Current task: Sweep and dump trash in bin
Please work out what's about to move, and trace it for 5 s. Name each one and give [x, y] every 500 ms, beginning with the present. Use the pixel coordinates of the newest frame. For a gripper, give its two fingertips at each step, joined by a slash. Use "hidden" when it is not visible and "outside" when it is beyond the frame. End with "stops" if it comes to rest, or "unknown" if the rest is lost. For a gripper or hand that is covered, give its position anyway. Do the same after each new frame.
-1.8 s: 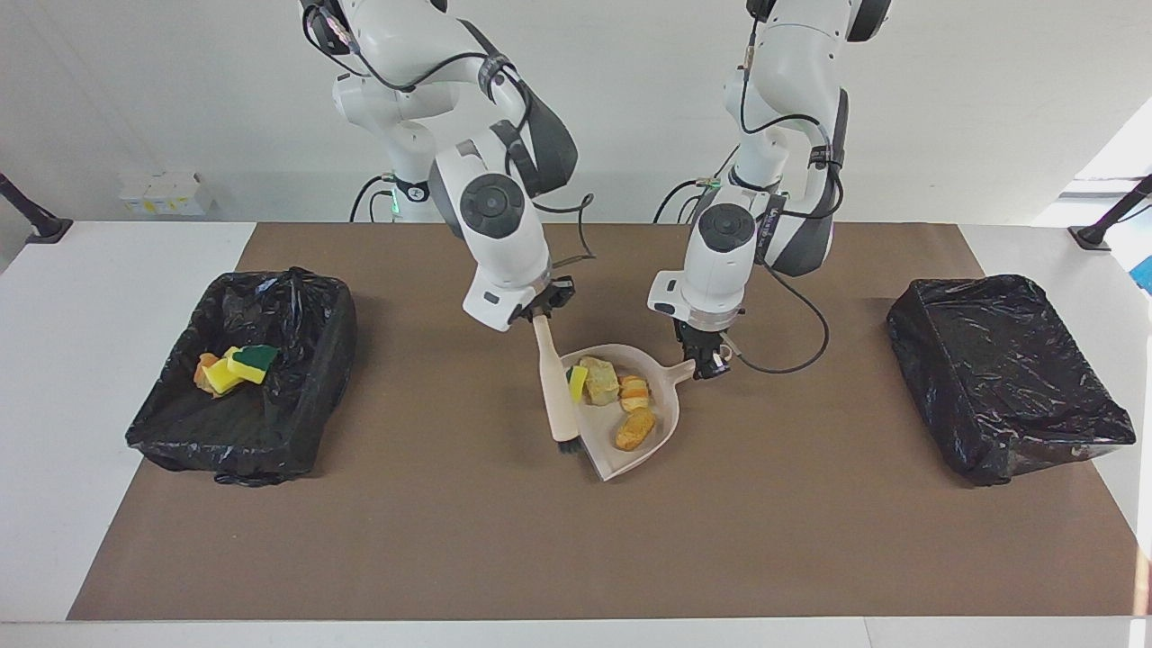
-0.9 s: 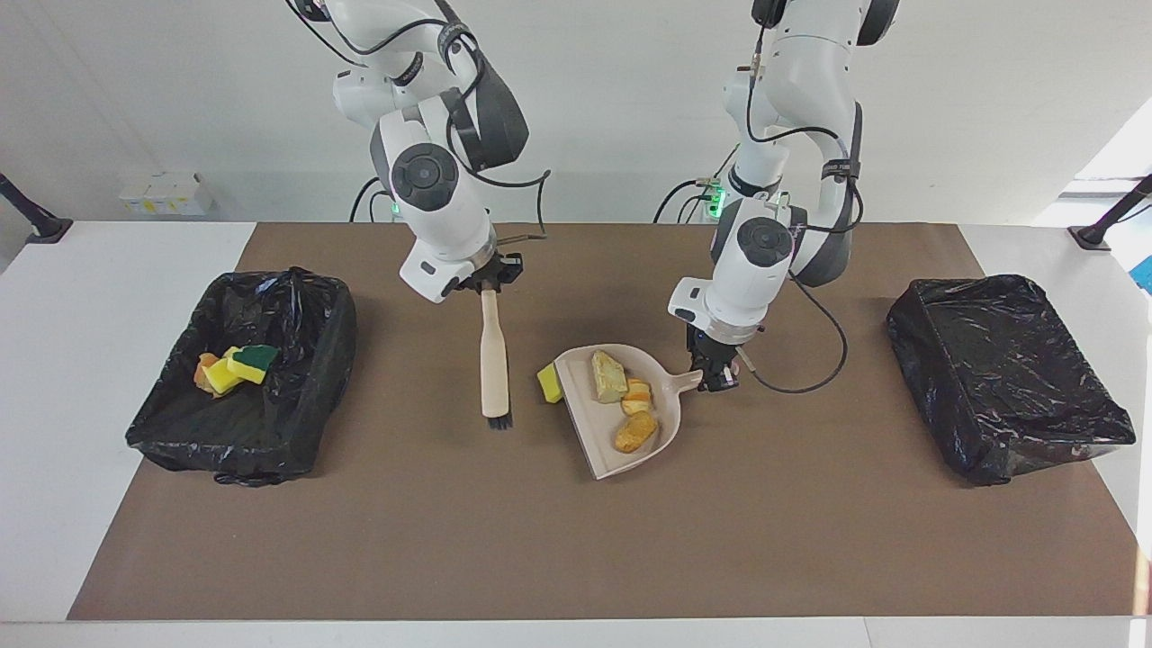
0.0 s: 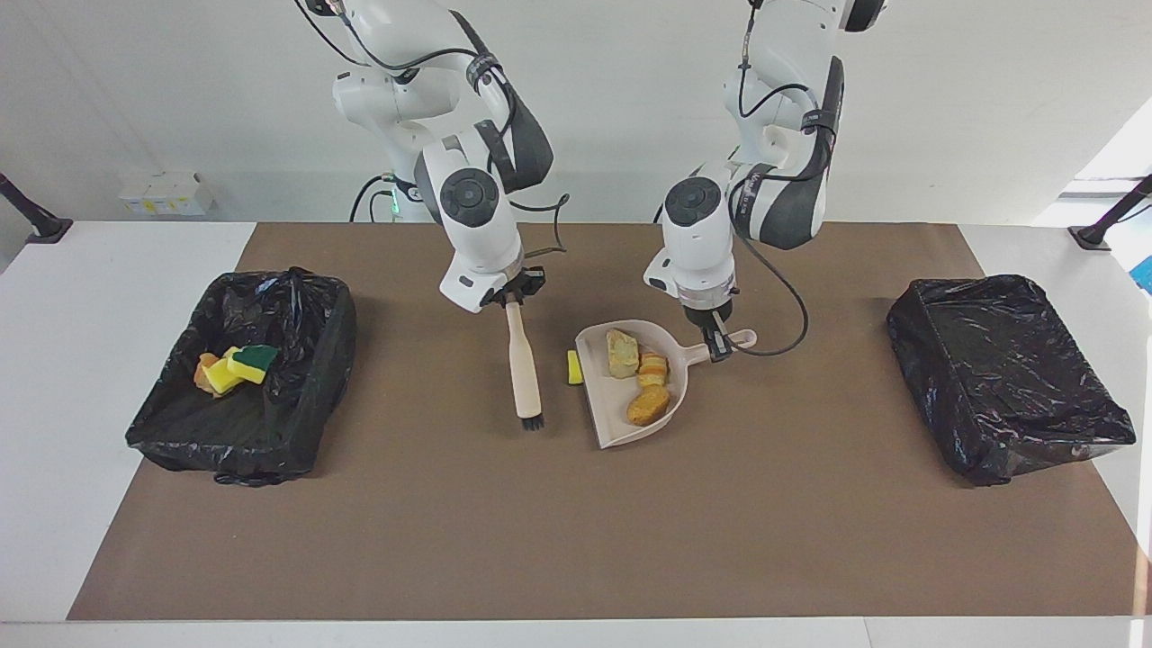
beige hand brush: [522, 360] [533, 361] [523, 359] [534, 359] [578, 353] [605, 345] [606, 326] [601, 308] [602, 304] [614, 285] [619, 264]
beige dustpan: [639, 380] [650, 380] [679, 378] [684, 377] [660, 369] [642, 364] [639, 363] [635, 362] stops
yellow and green sponge: [574, 367] [585, 367] [599, 369] [599, 369] [597, 367] [603, 362] [610, 346] [604, 340] [597, 333] [602, 327] [602, 321]
pale yellow food chunk: [621, 353] [633, 351] [659, 352] [665, 350] [644, 342] [625, 337] [624, 338] [621, 337] [618, 336] [622, 332] [624, 327]
small striped croissant: [652, 369] [666, 365] [693, 365] [697, 364] [674, 359] [653, 355] [650, 356] [646, 356] [638, 357] stops
golden oval nugget: [648, 405] [666, 401] [694, 401] [696, 400] [672, 391] [649, 387] [644, 387] [639, 387] [630, 387] stops
robot's left gripper: [712, 347]/[718, 361] [720, 338]/[728, 351] [760, 337]/[769, 351] [756, 341]/[763, 354] [727, 335]/[732, 348] [710, 335]/[715, 348] [708, 336]/[713, 350] [706, 338]/[711, 352] [698, 342]/[702, 356] stops
robot's right gripper: [504, 304]/[518, 302] [516, 307]/[529, 304] [501, 299]/[514, 296] [513, 301]/[526, 299] [572, 299]/[584, 296] [590, 294]/[603, 291] [597, 266]/[611, 265] [588, 251]/[601, 250] [592, 254]/[604, 252] [606, 236]/[618, 235] [613, 207]/[626, 206]

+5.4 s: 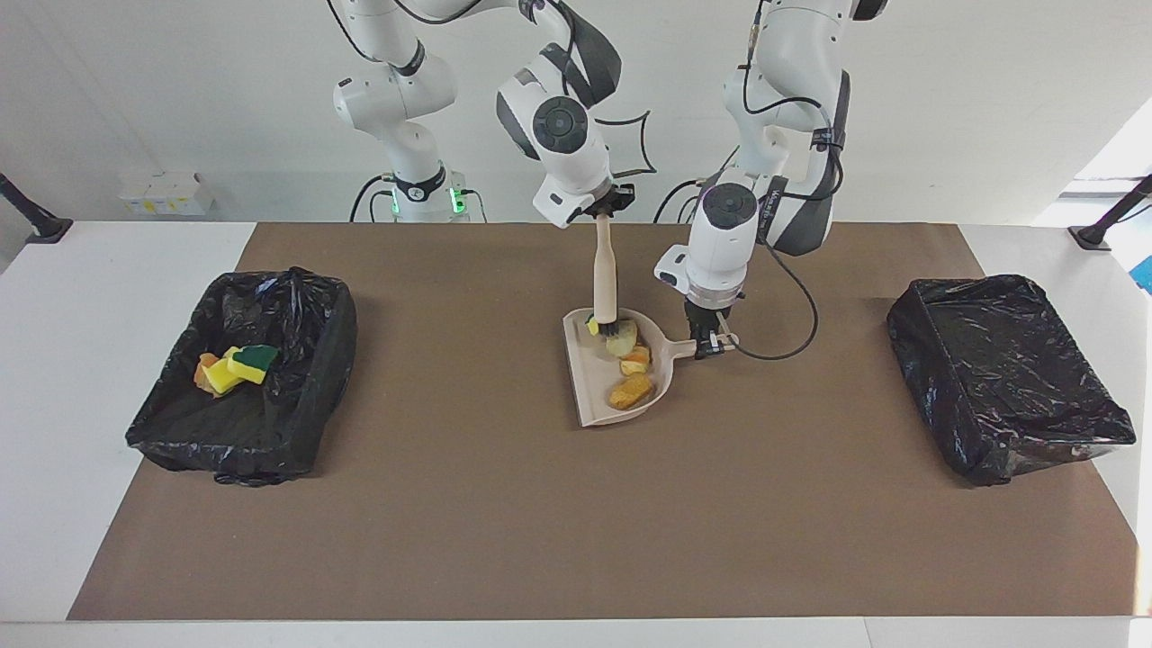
beige hand brush: [605, 272] [607, 253] [600, 241] [594, 253] [596, 280] [601, 301] [599, 308] [594, 312] [583, 313] stops
beige dustpan: [626, 364] [625, 370] [648, 375] [691, 377] [777, 363] [902, 339] [1006, 298] [1052, 295] [1058, 332] [1068, 321] [1103, 289]
yellow and green sponge: [599, 326] [594, 340] [617, 346] [658, 346] [740, 330] [864, 306] [963, 269] [1006, 268] [1003, 314] [961, 336] [950, 335]
pale yellow food chunk: [619, 337] [616, 349] [639, 353] [682, 355] [767, 341] [891, 319] [992, 276] [1036, 274] [1030, 319] [983, 340] [986, 342]
small striped croissant: [635, 360] [637, 363] [662, 368] [705, 370] [789, 360] [913, 339] [1017, 294] [1063, 290] [1060, 334] [1015, 352] [1015, 357]
golden oval nugget: [630, 391] [633, 394] [658, 401] [704, 407] [795, 398] [926, 375] [1042, 328] [1090, 324] [1069, 368] [1003, 386] [996, 388]
robot's left gripper: [695, 344]/[700, 358] [695, 345]/[701, 358] [716, 351]/[723, 365] [762, 351]/[769, 366] [852, 341]/[862, 357] [986, 318]/[997, 335] [1087, 249]/[1102, 265] [1145, 248]/outside outside outside outside
robot's right gripper: [597, 214]/[610, 213] [595, 194]/[608, 192] [595, 181]/[608, 181] [591, 198]/[604, 198] [594, 221]/[607, 221] [593, 251]/[605, 251] [589, 256]/[601, 256] [586, 263]/[599, 263] [563, 271]/[607, 271] [509, 296]/[559, 300] [397, 318]/[453, 323]

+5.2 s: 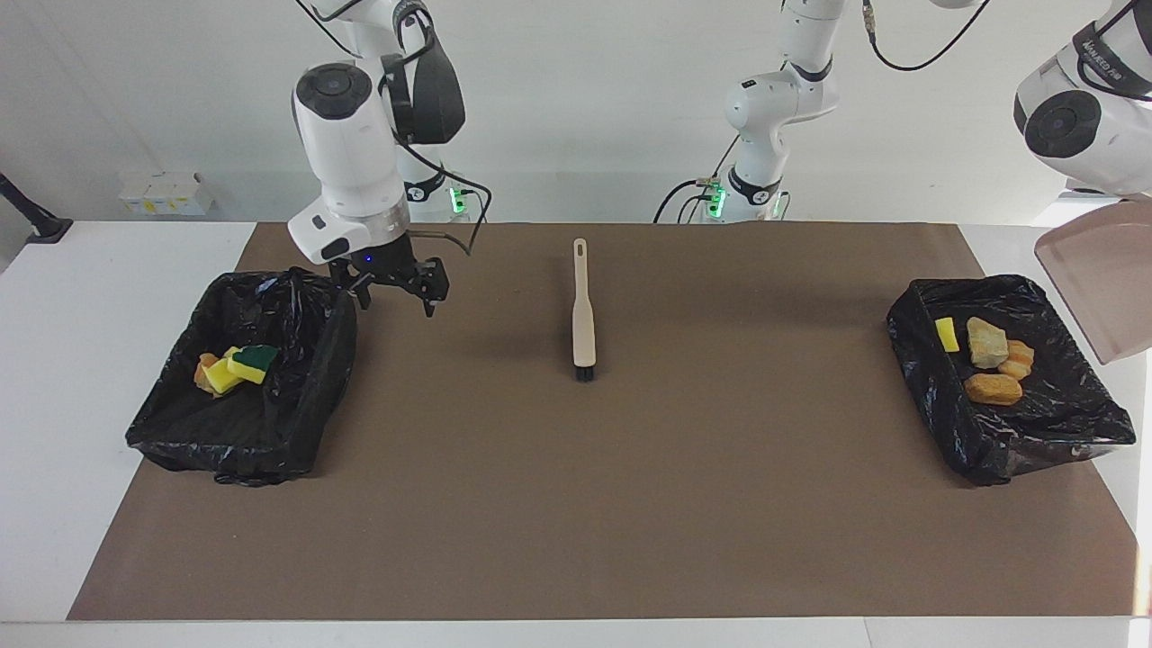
beige dustpan: [1114, 279] [1001, 325] [894, 350] [805, 367] [711, 367] [649, 387] [616, 424] [602, 443] [588, 461] [596, 463] [589, 477]
robot's left gripper: outside [1106, 265]/[1121, 280] [979, 299]/[993, 313] [864, 303]/[881, 314] [747, 293]/[765, 301] [640, 303]/[658, 307] [618, 354]/[636, 358] [593, 383]/[611, 387] [585, 386]/[603, 389] [585, 390]/[603, 391] [590, 377]/[642, 381]
robot's right gripper: [369, 305]/[428, 312] [326, 268]/[388, 278] [298, 243]/[362, 253] [234, 216]/[298, 227] [242, 214]/[305, 222] stops

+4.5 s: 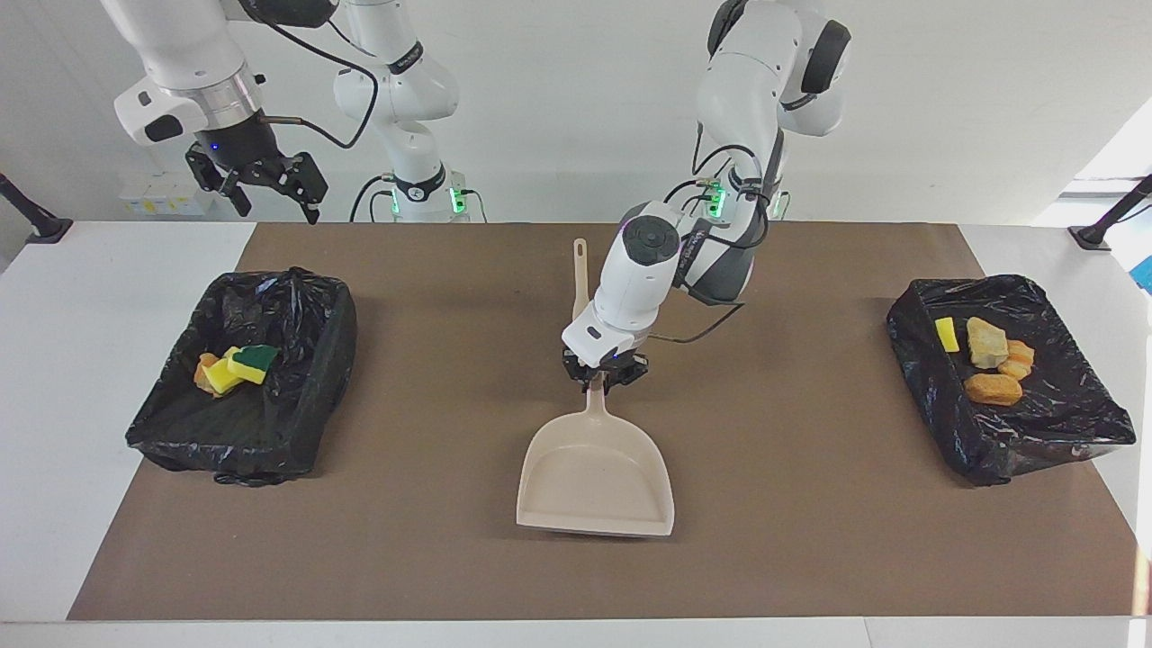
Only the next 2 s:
robot's left gripper: [585, 389]/[603, 391] [589, 377]/[641, 382] [658, 351]/[714, 353] [786, 331]/[843, 332] [854, 286]/[913, 291]

